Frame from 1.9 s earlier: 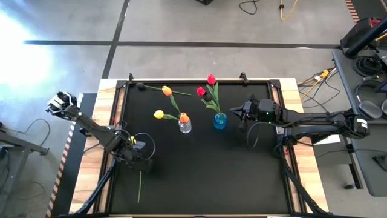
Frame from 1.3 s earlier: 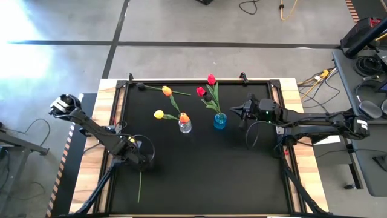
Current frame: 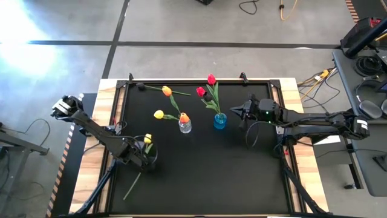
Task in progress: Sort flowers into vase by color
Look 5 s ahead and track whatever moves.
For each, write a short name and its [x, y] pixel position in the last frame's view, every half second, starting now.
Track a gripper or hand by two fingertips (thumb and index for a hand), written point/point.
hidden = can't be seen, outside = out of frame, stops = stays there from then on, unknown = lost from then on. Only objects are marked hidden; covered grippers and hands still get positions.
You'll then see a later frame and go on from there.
yellow tulip: [141, 161] [145, 134] [140, 104] [143, 107] [160, 122] [164, 125] [166, 115] [170, 110] [171, 109] stops
left gripper: [145, 168]/[142, 170] [144, 151]/[141, 153] [145, 125]/[143, 128] [146, 128]/[144, 130] [159, 136]/[159, 138] [165, 133]/[165, 136] [172, 123]/[172, 125] [179, 116]/[179, 118] [179, 115]/[180, 116] stops

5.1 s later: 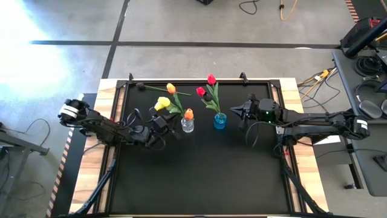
yellow tulip: [171, 107] [172, 107] [171, 106] [175, 112] [181, 119] [188, 123] [195, 127] stops
left gripper: [178, 113]/[179, 114] [180, 113]/[181, 114] [179, 112]/[181, 115] [175, 112]/[183, 119] [173, 115]/[182, 124] [171, 118]/[179, 128] [170, 122]/[176, 132] [164, 117]/[167, 127] [157, 111]/[157, 120] [154, 93]/[156, 102] [160, 83]/[160, 93]

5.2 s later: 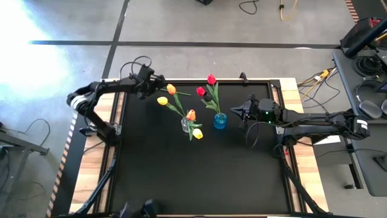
black tulip: [161, 90] [161, 88] [161, 86] [161, 85] [160, 87] [160, 88] [160, 88] [160, 88] [161, 87] [160, 86] [158, 79]
human hand: outside [152, 213]/[144, 215] [150, 208]/[140, 213] [149, 205]/[136, 211] outside outside outside outside [155, 213]/[146, 216] [150, 212]/[140, 216] outside

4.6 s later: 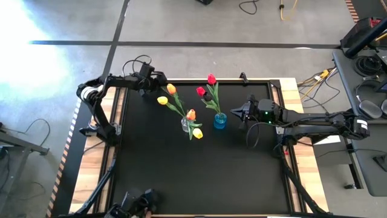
black tulip: [160, 85] [158, 77] [157, 68] [154, 73] [151, 91] [152, 113] [164, 137] [184, 139] [197, 140] stops
left gripper: [161, 84]/[159, 87] [160, 81]/[158, 83] [160, 79]/[158, 81] [158, 82]/[157, 84] [154, 95]/[154, 97] [155, 117]/[155, 119] [167, 140]/[166, 142] [186, 141]/[186, 143] [198, 142]/[198, 144] stops
right gripper: [230, 110]/[230, 112] [230, 110]/[230, 112] [230, 109]/[230, 111] [230, 106]/[230, 108] [231, 107]/[231, 109] [229, 117]/[229, 120] [220, 131]/[220, 135] [210, 138]/[210, 142] [202, 141]/[202, 145] [201, 139]/[201, 142] [198, 139]/[198, 141]

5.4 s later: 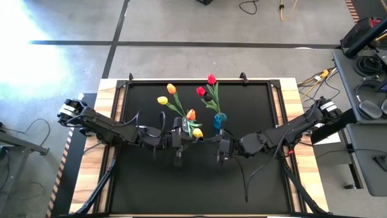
black tulip: [197, 140] [215, 124] [226, 111] [229, 106] [225, 106] [222, 106] [218, 105] stops
left gripper: [198, 138]/[198, 146] [193, 138]/[193, 148] [187, 136]/[187, 145] [180, 133]/[180, 140] [173, 131]/[173, 136] [172, 127]/[172, 132] [170, 123]/[170, 128] [165, 118]/[165, 123] [158, 118]/[159, 122] [156, 117]/[156, 121] [153, 115]/[153, 120]
right gripper: [197, 140]/[197, 142] [215, 123]/[214, 125] [227, 111]/[226, 112] [230, 105]/[230, 106] [228, 104]/[227, 106] [228, 105]/[230, 109] [229, 106]/[233, 111] [232, 115]/[236, 119] [236, 121]/[238, 123] [240, 121]/[241, 124] [245, 121]/[245, 123]

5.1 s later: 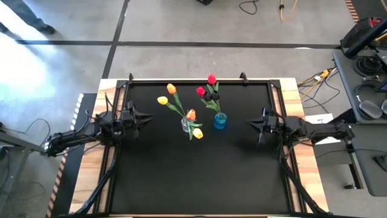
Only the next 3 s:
right gripper: [246, 121]/[246, 123] [246, 114]/[246, 116] stops

